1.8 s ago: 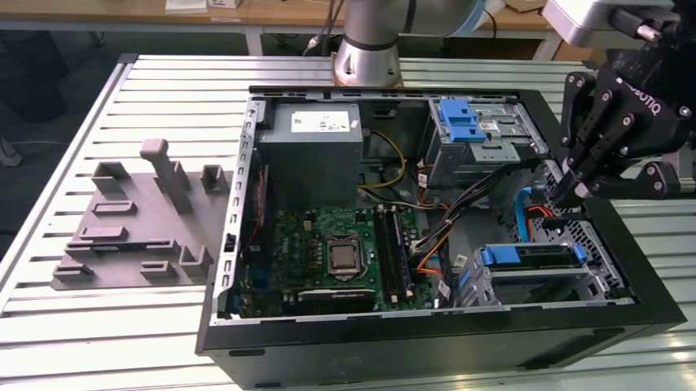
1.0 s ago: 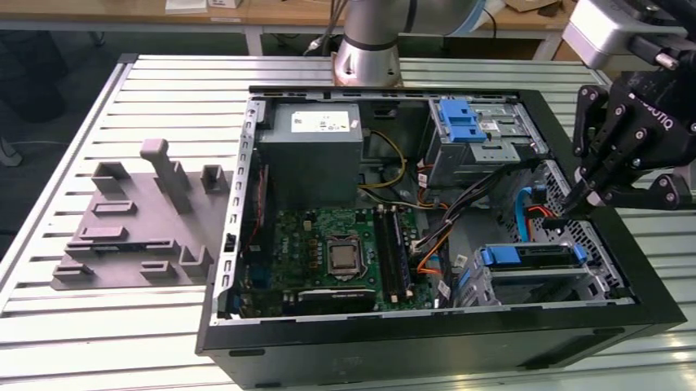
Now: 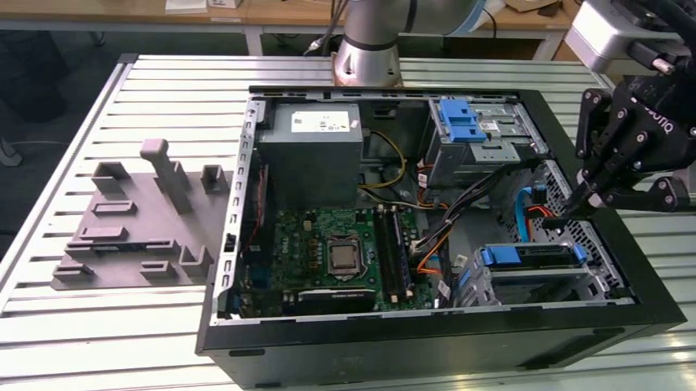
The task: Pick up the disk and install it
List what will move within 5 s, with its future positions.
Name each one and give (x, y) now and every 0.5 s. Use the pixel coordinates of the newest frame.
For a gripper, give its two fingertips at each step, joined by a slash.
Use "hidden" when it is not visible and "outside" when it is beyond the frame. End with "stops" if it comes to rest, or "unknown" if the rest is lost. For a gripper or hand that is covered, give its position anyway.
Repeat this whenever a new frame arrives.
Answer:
gripper: (579, 209)/(580, 209) (576, 208)/(577, 209) (575, 209)/(576, 209) (574, 210)/(575, 210) (572, 214)/(572, 215) (570, 217)/(570, 218) (564, 213)/(570, 225) (560, 212)/(566, 224) (556, 209)/(562, 220) stops

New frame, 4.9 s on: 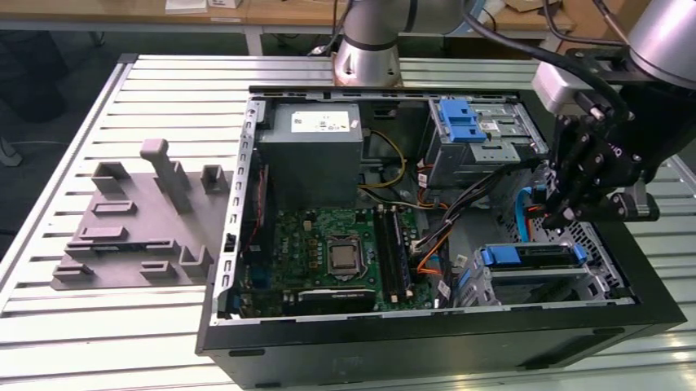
red-wired power cable with black plug: (547, 220) (547, 221) (547, 223) (548, 225) (549, 228) (549, 231) (549, 233) stops
gripper: (553, 212)/(559, 223) (553, 213)/(558, 224) (552, 214)/(557, 224) (554, 217)/(556, 222) (558, 226)/(561, 231) (559, 233)/(561, 238) (557, 236)/(560, 241) stops

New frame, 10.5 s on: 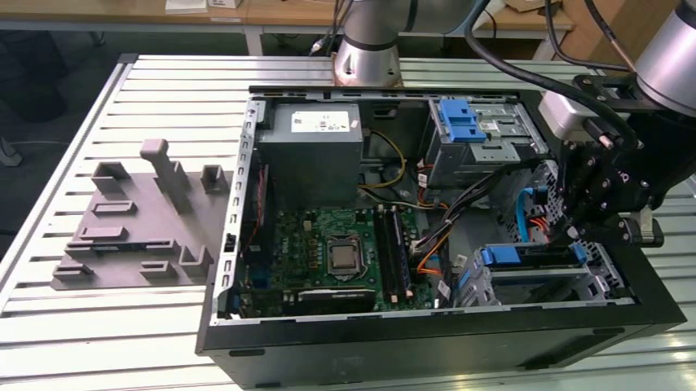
gripper: (562, 239)/(562, 239) (561, 239)/(562, 239) (546, 240)/(546, 240) (543, 238)/(543, 238) (553, 225)/(553, 226) (563, 211)/(564, 211) (560, 198)/(560, 199) (554, 191)/(554, 191) (549, 189)/(549, 190) (540, 180)/(546, 191) (536, 181)/(544, 197)

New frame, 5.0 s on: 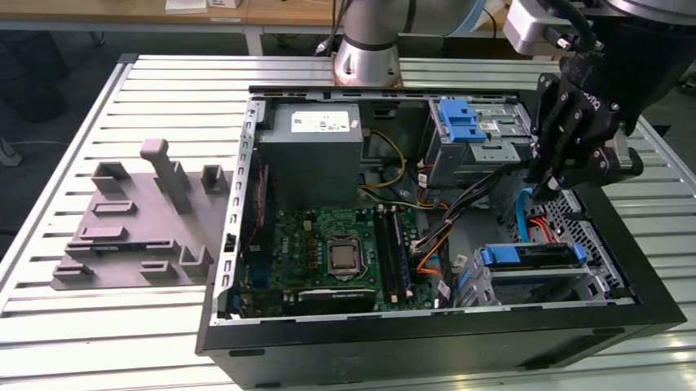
blue SATA cable: (527, 211) (527, 212) (526, 214) (525, 216) (526, 218) (527, 220) (528, 222) stops
gripper: (536, 181)/(544, 197) (535, 187)/(543, 203) (537, 197)/(540, 204) (534, 205)/(537, 210) (533, 215)/(536, 220) (537, 230)/(540, 236) (542, 235)/(544, 241) stops

